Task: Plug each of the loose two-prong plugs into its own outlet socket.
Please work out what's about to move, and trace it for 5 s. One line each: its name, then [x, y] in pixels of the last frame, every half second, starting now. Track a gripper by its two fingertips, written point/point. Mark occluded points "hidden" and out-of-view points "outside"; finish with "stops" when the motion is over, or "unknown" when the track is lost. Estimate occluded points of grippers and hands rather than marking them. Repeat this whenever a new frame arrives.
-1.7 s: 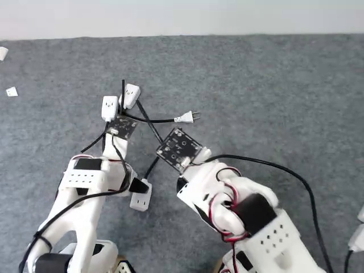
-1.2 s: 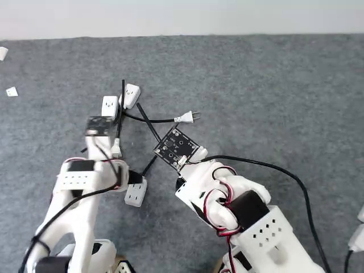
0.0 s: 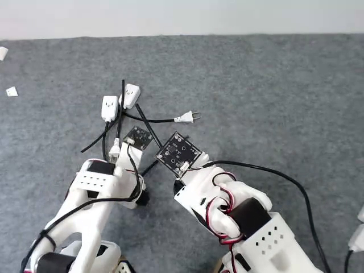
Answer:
white outlet socket with black cord: [135, 191] [137, 191] [138, 192] [151, 182] [158, 177] [162, 174] stops
white two-prong plug with black cord: [179, 180] [180, 179] [182, 178] [188, 175] [193, 173] [196, 172] [191, 173] [184, 179] [179, 183] [174, 184] [173, 183]
left gripper: [123, 185]/[146, 200] [125, 187]/[146, 199] [128, 188]/[146, 198] [142, 181]/[162, 185] [149, 176]/[178, 179] [148, 174]/[186, 178] [123, 179]/[160, 189] [117, 179]/[138, 192] [114, 177]/[129, 186] [119, 180]/[131, 188] [127, 191]/[136, 198]
right gripper: [175, 185]/[184, 178] [177, 184]/[185, 177] [178, 182]/[187, 175] [184, 179]/[193, 172] [189, 177]/[198, 171] [192, 176]/[200, 170] [187, 178]/[196, 171] [180, 184]/[188, 177] [175, 187]/[184, 180] [171, 188]/[179, 181] [169, 187]/[177, 180]

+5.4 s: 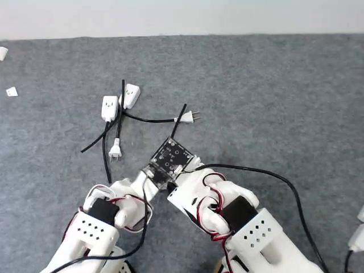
white two-prong plug with black cord: [172, 182] [168, 165] [166, 159] [165, 160] [164, 159] [164, 159] [164, 159] [164, 160] [165, 163] [161, 163] [159, 161]
left gripper: [134, 200]/[139, 206] [108, 179]/[119, 181] [102, 175]/[115, 176] stops
right gripper: [168, 185]/[176, 179] [162, 167]/[172, 161] [160, 160]/[170, 155] [158, 161]/[169, 156] [158, 161]/[169, 156] [158, 160]/[168, 155] [158, 160]/[168, 155] [158, 162]/[169, 157] [159, 166]/[169, 160] [155, 167]/[166, 161] [155, 165]/[165, 158]

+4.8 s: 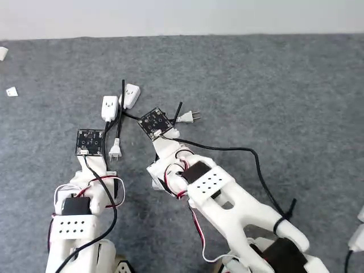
white outlet socket with black cord: [160, 175] [160, 176] [160, 176] [156, 185] [154, 185] [185, 165] [272, 159] [336, 205] [338, 209] stops
white two-prong plug with black cord: [159, 160] [160, 164] [159, 166] [156, 176] [155, 176] [184, 156] [272, 149] [340, 198] [342, 201] stops
left gripper: [103, 176]/[115, 177] [103, 176]/[115, 177] [103, 176]/[115, 177] [98, 175]/[111, 175] [95, 175]/[108, 175] [102, 170]/[115, 171] [107, 167]/[121, 169] [107, 167]/[135, 170] [97, 168]/[125, 169] [88, 156]/[113, 153] [93, 121]/[115, 116]
right gripper: [155, 163]/[164, 157] [155, 167]/[165, 160] [154, 169]/[164, 163] [152, 179]/[161, 173] [150, 179]/[160, 173] [179, 158]/[189, 154] [267, 148]/[278, 150] [336, 194]/[344, 202] [324, 191]/[344, 200] [290, 175]/[306, 179] [276, 175]/[289, 176]

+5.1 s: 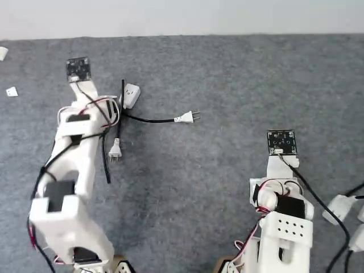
white outlet socket with black cord: [110, 109] [109, 109] [104, 104] [102, 105] [118, 123] [142, 171] [145, 179] [144, 178] [143, 178] [142, 174] [130, 177]
left gripper: [94, 114]/[116, 109] [99, 109]/[118, 106] [95, 102]/[113, 100] [93, 102]/[113, 101] [109, 119]/[131, 121] [134, 168]/[153, 172] [136, 173]/[155, 178] [129, 184]/[142, 192] [125, 190]/[136, 199] [116, 182]/[132, 191] [107, 180]/[131, 186]

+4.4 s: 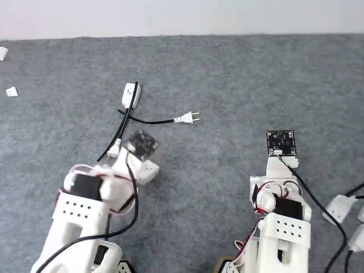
white outlet socket with black cord: [144, 173] [132, 176] [120, 179] [108, 182] [110, 181] [113, 179] [134, 169] [146, 177] [154, 173] stops
left gripper: [118, 182]/[132, 192] [109, 180]/[131, 187] [100, 178]/[130, 182] [91, 176]/[130, 177] [96, 180]/[131, 175] [104, 178]/[124, 176] [125, 166]/[144, 168] [136, 174]/[156, 174] [145, 172]/[166, 171] [145, 173]/[180, 173] [117, 169]/[149, 161]
right gripper: [273, 174]/[285, 174] [273, 174]/[285, 174] [273, 174]/[285, 174] [273, 174]/[285, 174] [273, 174]/[285, 174] [273, 174]/[285, 174] [273, 174]/[285, 174] [273, 174]/[285, 174] [273, 174]/[285, 174] [273, 174]/[285, 174] [260, 159]/[270, 152]

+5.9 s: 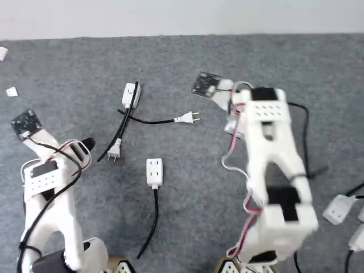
white two-prong plug with black cord: [186, 118] [186, 118] [186, 118] [186, 121] [213, 115] [249, 112] [274, 121] [280, 143] [284, 164] [281, 170] [282, 169]
right gripper: [238, 132]/[243, 113] [201, 126]/[201, 105] [191, 128]/[189, 110] [190, 129]/[189, 115] [217, 121]/[218, 109] [249, 118]/[256, 110] [271, 127]/[282, 122] [276, 151]/[288, 145] [279, 173]/[293, 166] [278, 179]/[291, 169] [282, 178]/[290, 168]

